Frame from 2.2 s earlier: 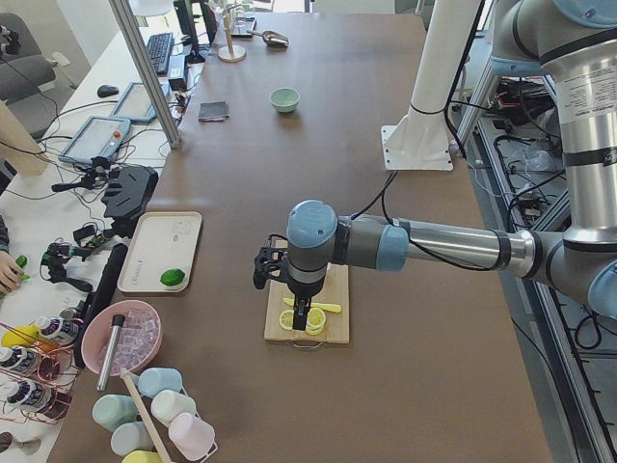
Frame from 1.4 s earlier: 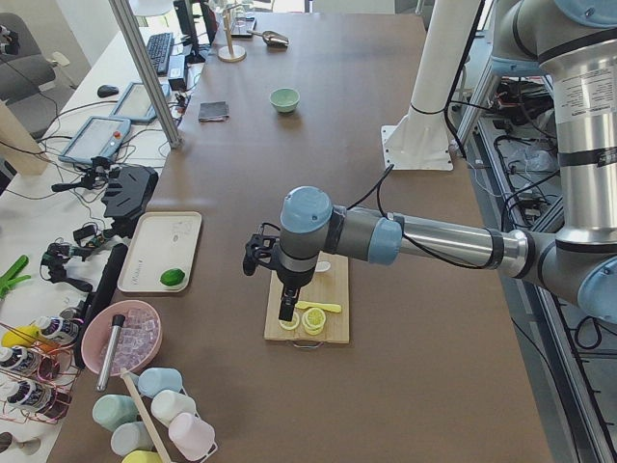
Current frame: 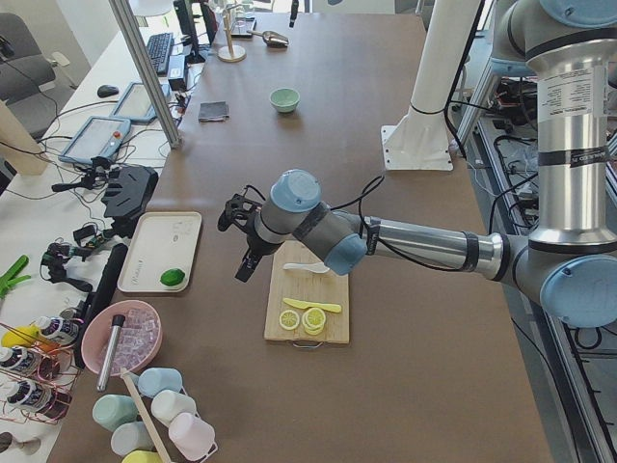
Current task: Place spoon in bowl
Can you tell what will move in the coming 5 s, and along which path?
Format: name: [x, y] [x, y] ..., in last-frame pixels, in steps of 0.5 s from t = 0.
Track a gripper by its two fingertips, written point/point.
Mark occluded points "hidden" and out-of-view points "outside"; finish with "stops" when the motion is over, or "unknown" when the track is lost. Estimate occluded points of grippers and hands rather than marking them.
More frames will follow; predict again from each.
green bowl: [284, 99] [284, 99] [284, 99] [284, 102] [284, 115] [289, 127] [296, 139] stops
robot's left gripper: [240, 276]/[255, 248] [245, 267]/[260, 239] [246, 267]/[260, 239] [246, 267]/[261, 239] [248, 265]/[262, 238] [250, 263]/[264, 236] [255, 262]/[266, 233] [276, 262]/[277, 234] [293, 272]/[291, 248] [295, 277]/[294, 258] [294, 271]/[293, 258]
robot's right gripper: [292, 29]/[293, 22] [288, 72]/[293, 65] [292, 93]/[297, 87] [290, 99]/[292, 97] [288, 108]/[289, 108] [302, 127]/[303, 126] [287, 116]/[293, 110] [269, 71]/[273, 62] [278, 23]/[277, 16] [290, 4]/outside [294, 2]/outside

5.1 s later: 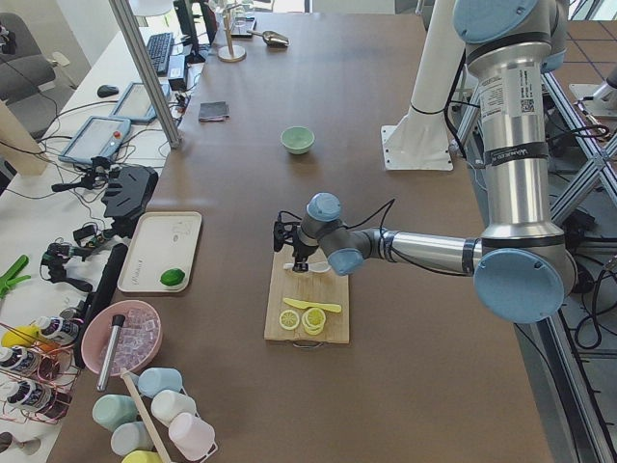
white spoon: [309, 267] [303, 247] [297, 227] [290, 206] [291, 185] [292, 163] [293, 145] stops
robot's left gripper: [295, 270]/[295, 258] [296, 271]/[296, 260] [296, 264]/[296, 259] [281, 213]/[281, 208] [286, 159]/[285, 155] [288, 142]/[287, 139] [291, 153]/[288, 137] [287, 182]/[290, 164] [265, 245]/[279, 221] [271, 310]/[285, 279] [302, 339]/[310, 303]
robot's right gripper: [295, 1]/outside [296, 1]/outside [296, 1]/outside [300, 3]/outside [302, 3]/outside [303, 3]/outside [303, 3]/outside [305, 4]/outside [309, 6]/outside [314, 9]/[312, 3] [314, 6]/outside

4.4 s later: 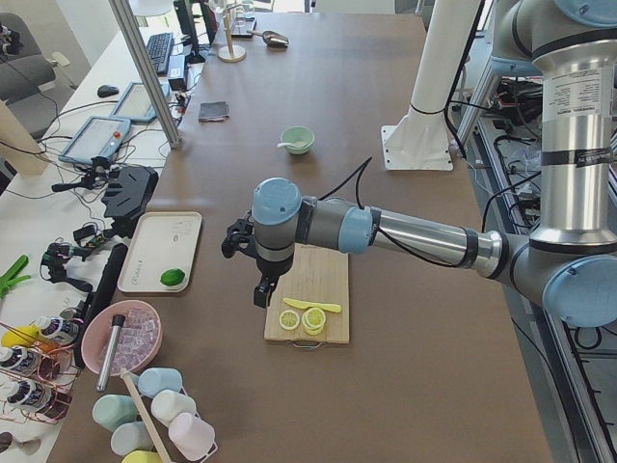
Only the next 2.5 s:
robot's left gripper: [266, 304]/[282, 273] [300, 338]/[308, 302] stops

